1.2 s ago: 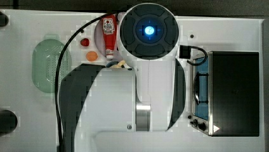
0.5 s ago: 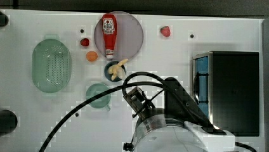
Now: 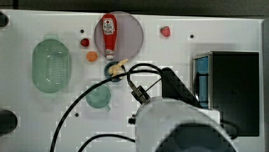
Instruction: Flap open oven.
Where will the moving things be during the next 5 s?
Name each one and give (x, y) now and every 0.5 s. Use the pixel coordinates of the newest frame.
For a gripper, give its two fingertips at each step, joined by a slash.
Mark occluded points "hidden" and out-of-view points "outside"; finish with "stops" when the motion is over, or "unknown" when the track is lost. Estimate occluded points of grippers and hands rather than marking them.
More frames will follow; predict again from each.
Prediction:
blue oven door: (201, 87) (201, 87) (201, 87) (201, 87) (201, 87) (201, 87) (201, 87) (201, 87) (199, 87) (187, 88) (179, 87)
gripper: (154, 111)/(148, 103) (162, 110)/(153, 104) (190, 106)/(181, 103) (206, 98)/(198, 95) (209, 94)/(202, 92) (209, 91)/(202, 90) (210, 90)/(202, 89) (209, 90)/(201, 90) (196, 88)/(189, 88) (180, 85)/(175, 85) (164, 90)/(160, 90)

